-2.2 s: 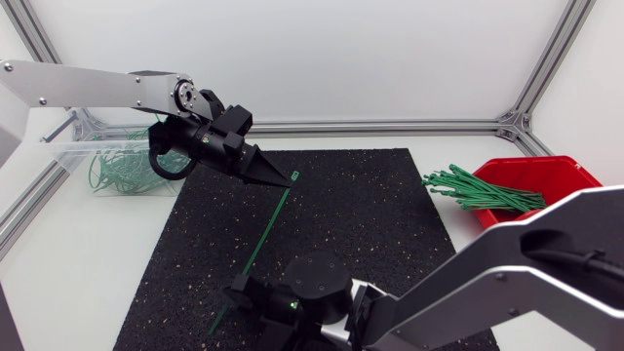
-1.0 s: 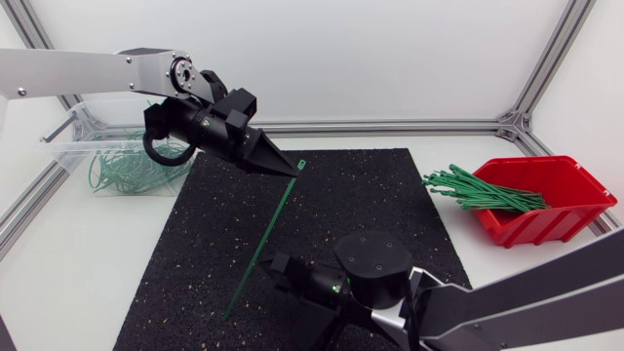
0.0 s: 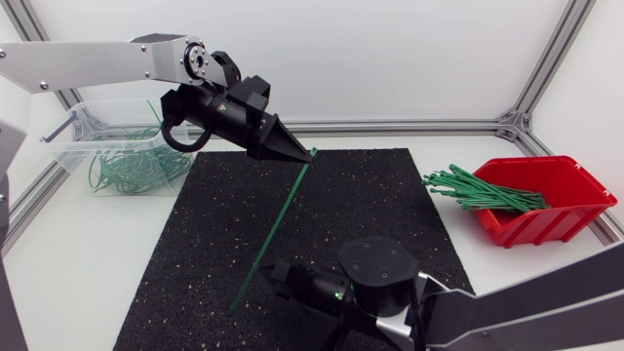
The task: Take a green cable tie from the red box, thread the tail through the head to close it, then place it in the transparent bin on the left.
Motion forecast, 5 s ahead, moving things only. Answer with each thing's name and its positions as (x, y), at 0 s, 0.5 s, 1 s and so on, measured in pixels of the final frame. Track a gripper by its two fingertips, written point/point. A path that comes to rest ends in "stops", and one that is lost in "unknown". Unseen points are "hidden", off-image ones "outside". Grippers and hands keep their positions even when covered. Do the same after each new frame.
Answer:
green cable tie: (275, 228) (275, 227) (274, 226) (273, 225) (272, 224) (271, 223) (271, 221) (277, 210) (287, 199) (304, 191) (314, 187)
robot's left gripper: (311, 163)/(311, 163) (312, 162)/(312, 162) (309, 159)/(309, 159) (308, 158)/(308, 158) (308, 158)/(308, 158) (308, 158)/(308, 158) (308, 158)/(308, 158) (311, 160)/(311, 160) (309, 163)/(309, 163) (307, 160)/(307, 160) (307, 148)/(307, 148)
robot's right gripper: (268, 274)/(255, 268) (256, 277)/(242, 271) (243, 295)/(230, 290) (238, 288)/(230, 285) (245, 285)/(234, 281) (243, 283)/(237, 281) (235, 272)/(231, 270) (238, 235)/(237, 234) (256, 234)/(256, 234) (278, 212)/(278, 212) (281, 193)/(281, 193)

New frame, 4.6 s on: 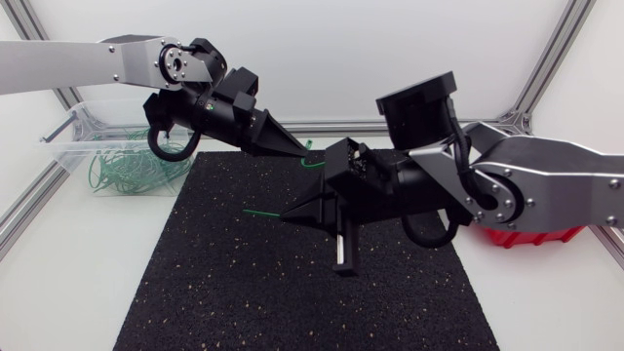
green cable tie: (307, 189) (315, 186) (323, 183) (331, 178) (340, 174) (348, 169) (347, 162) (312, 170) (280, 186) (291, 209) (290, 207)
robot's left gripper: (308, 157)/(308, 157) (305, 150)/(305, 150) (303, 147)/(303, 147) (302, 142)/(302, 142) (303, 135)/(303, 135) (307, 136)/(307, 136) (302, 132)/(302, 132) (273, 116)/(273, 116) (269, 107)/(269, 107) (307, 144)/(307, 144) (318, 139)/(318, 139)
robot's right gripper: (277, 219)/(277, 219) (284, 193)/(284, 193) (305, 164)/(305, 164) (327, 156)/(327, 156) (335, 152)/(335, 152) (348, 137)/(348, 137) (356, 133)/(355, 142) (387, 117)/(387, 124) (366, 168)/(389, 154) (350, 203)/(365, 151) (327, 203)/(325, 149)

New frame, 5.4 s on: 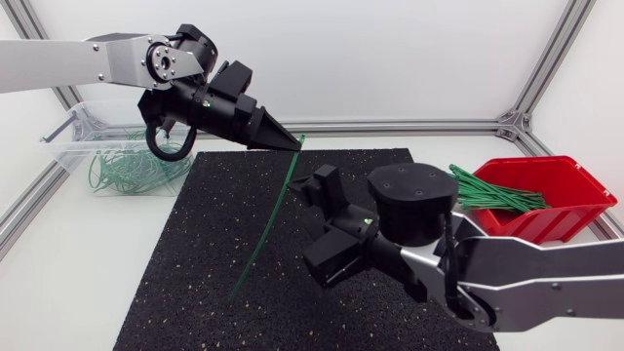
green cable tie: (273, 217) (265, 217) (256, 216) (249, 216) (249, 212) (250, 208) (250, 206) (252, 205) (253, 205) (261, 202) (268, 200)
robot's left gripper: (300, 150)/(300, 150) (289, 163)/(289, 163) (283, 147)/(283, 147) (282, 144)/(282, 144) (283, 137)/(283, 137) (283, 131)/(283, 131) (284, 132)/(284, 132) (285, 133)/(285, 133) (285, 132)/(285, 132) (285, 133)/(285, 133) (283, 140)/(283, 140)
robot's right gripper: (301, 221)/(286, 182) (272, 234)/(252, 205) (239, 241)/(227, 228) (221, 261)/(212, 254) (217, 272)/(209, 266) (222, 279)/(216, 275) (228, 271)/(223, 268) (238, 259)/(225, 250) (227, 257)/(221, 253) (217, 271)/(216, 270) (223, 245)/(223, 245)

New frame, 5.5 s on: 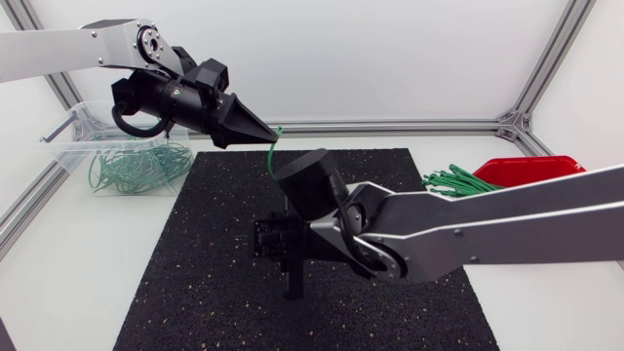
green cable tie: (276, 198) (278, 198) (295, 203) (300, 207) (308, 200) (304, 194) (304, 186) (327, 174) (330, 177) (325, 169) (326, 157)
robot's left gripper: (277, 143)/(277, 143) (274, 158)/(274, 158) (290, 161)/(290, 161) (297, 153)/(297, 153) (289, 149)/(289, 149) (284, 151)/(284, 151) (288, 153)/(288, 153) (300, 139)/(300, 139) (300, 123)/(300, 123) (298, 113)/(298, 113) (298, 112)/(298, 112)
robot's right gripper: (258, 236)/(258, 236) (265, 240)/(265, 240) (290, 231)/(290, 231) (290, 233)/(290, 233) (301, 208)/(301, 208) (292, 176)/(292, 176) (270, 169)/(270, 169) (290, 129)/(290, 129) (284, 149)/(284, 149) (275, 133)/(275, 133) (275, 103)/(275, 103)

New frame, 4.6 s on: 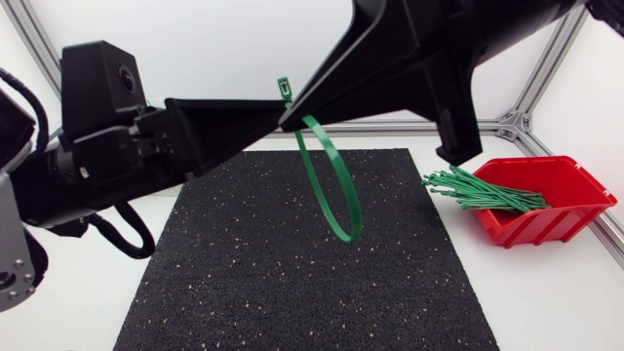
green cable tie: (325, 167) (327, 154) (321, 150) (319, 147) (319, 146) (320, 147) (318, 147) (314, 148) (311, 146) (301, 138) (291, 130)
robot's left gripper: (297, 111)/(297, 111) (298, 112)/(298, 112) (295, 108)/(295, 108) (292, 109)/(292, 109) (293, 109)/(293, 109) (295, 110)/(295, 110) (294, 110)/(294, 110) (291, 107)/(291, 107) (291, 107)/(291, 107) (278, 98)/(278, 98) (272, 88)/(272, 88)
robot's right gripper: (274, 128)/(274, 128) (272, 101)/(272, 101) (266, 103)/(266, 103) (266, 102)/(266, 102) (265, 101)/(265, 101) (263, 100)/(263, 100) (262, 99)/(262, 99) (262, 104)/(262, 104) (261, 102)/(261, 102) (256, 97)/(256, 97) (245, 77)/(245, 77)

